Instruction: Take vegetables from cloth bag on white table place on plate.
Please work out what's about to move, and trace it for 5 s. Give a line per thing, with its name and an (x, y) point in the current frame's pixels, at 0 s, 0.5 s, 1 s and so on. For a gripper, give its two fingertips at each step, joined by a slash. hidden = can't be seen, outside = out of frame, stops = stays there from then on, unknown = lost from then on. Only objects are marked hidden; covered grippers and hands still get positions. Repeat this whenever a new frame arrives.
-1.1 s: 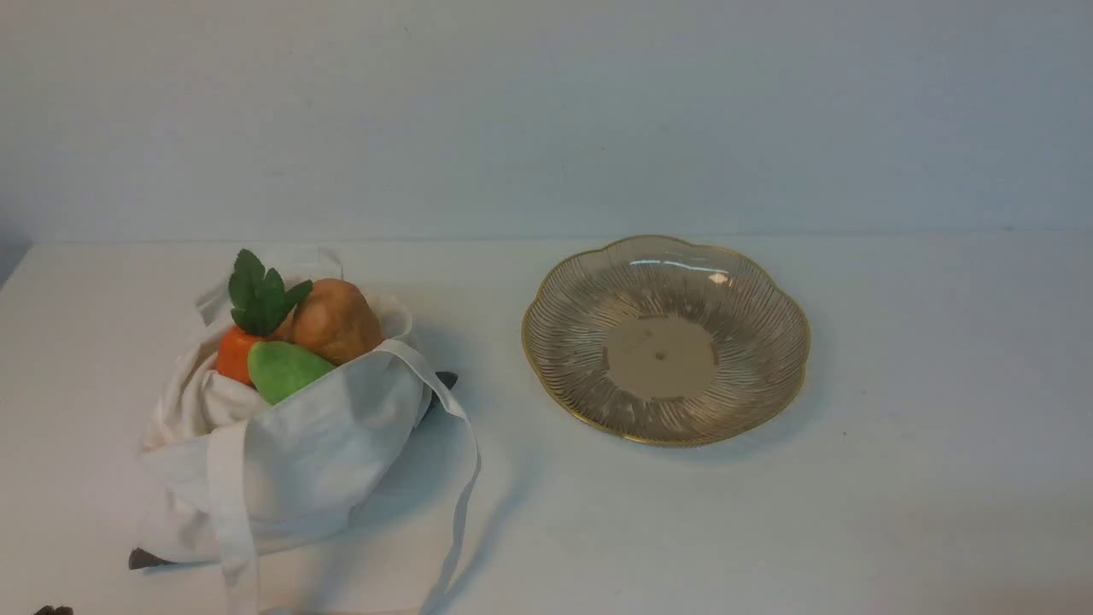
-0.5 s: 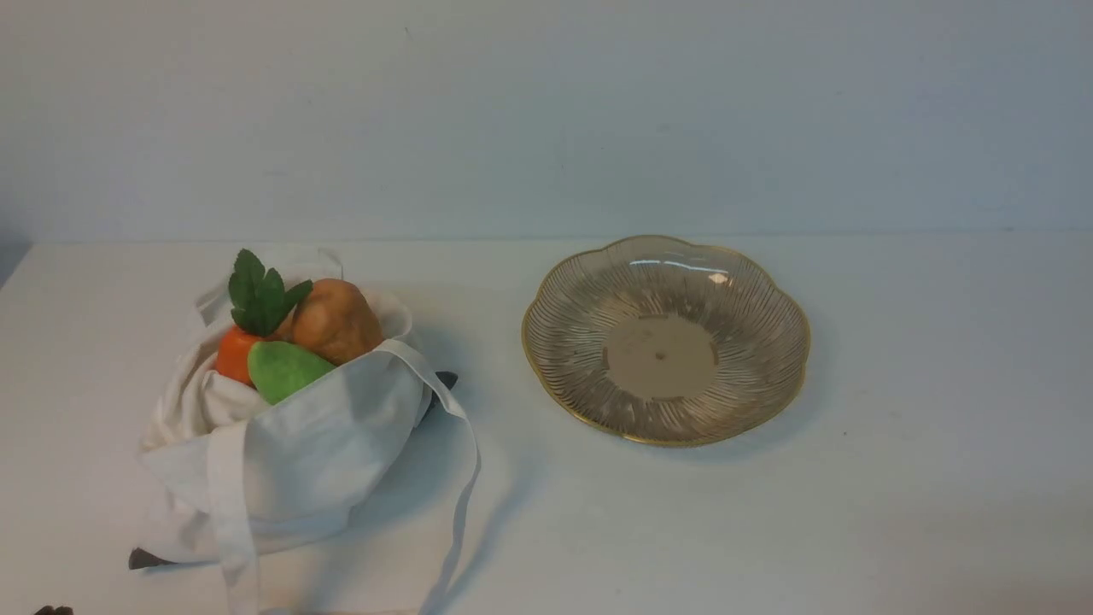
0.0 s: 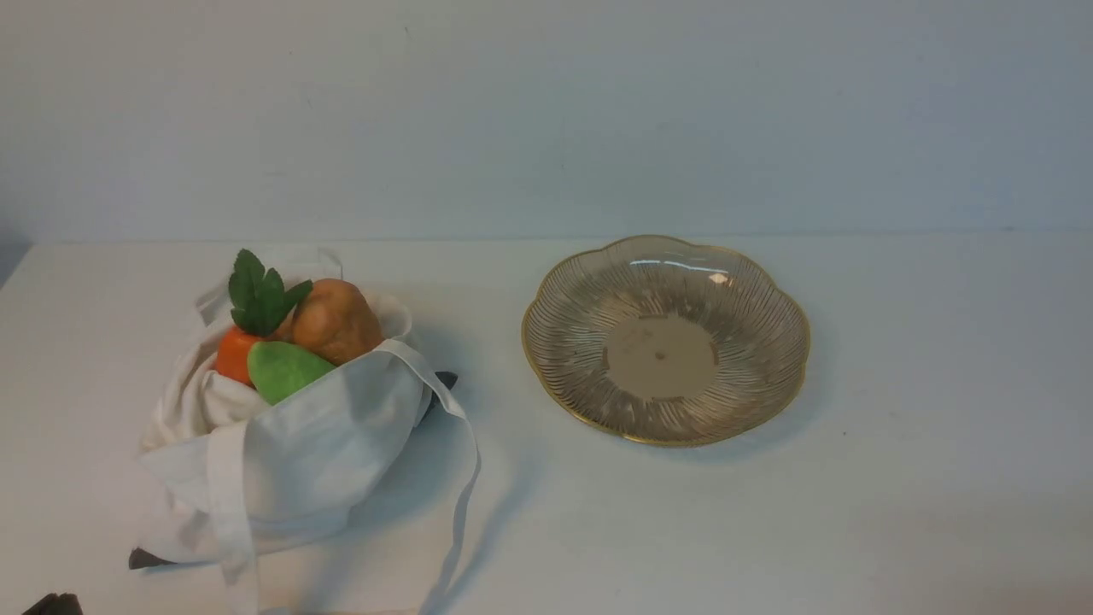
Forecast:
green cucumber: (292, 376) (292, 376) (292, 376) (292, 376) (292, 376) (298, 356) (332, 322) (513, 306) (633, 306) (631, 335) (631, 345)
robot's left gripper: outside outside (86, 385)/(86, 385) (224, 339)/(227, 339) (258, 344)/(312, 353) (277, 360)/(314, 365) (235, 275)/(276, 283) (494, 208)/(532, 217) (606, 270)/(641, 277) (587, 269)/(655, 295) (386, 122)/(386, 122)

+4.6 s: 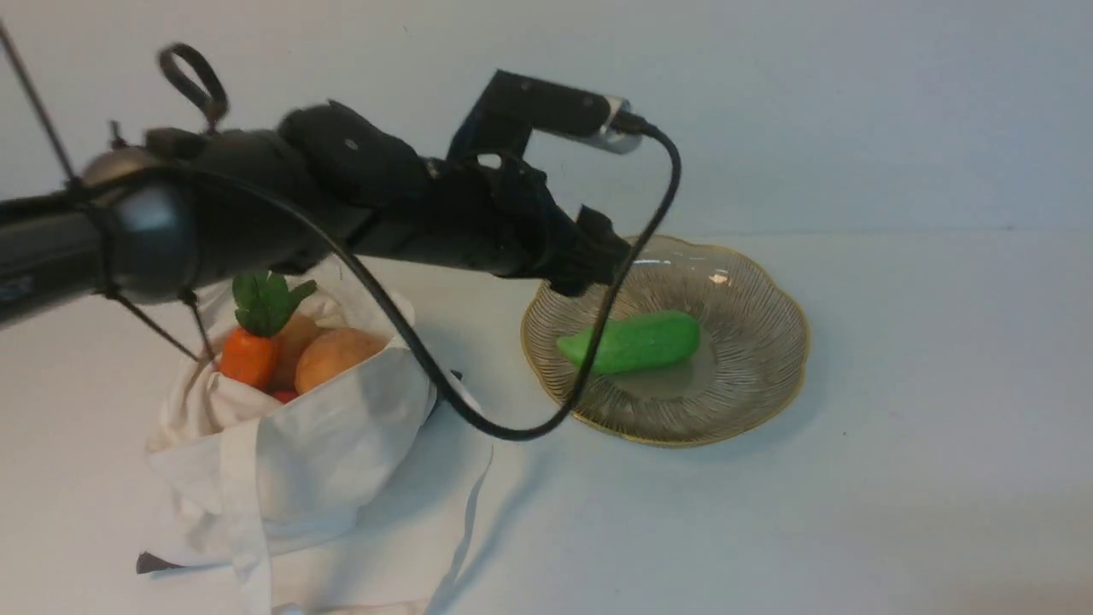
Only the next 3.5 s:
robot's left gripper: (571, 233)/(623, 252) (276, 102)/(276, 102) outside outside outside outside outside outside

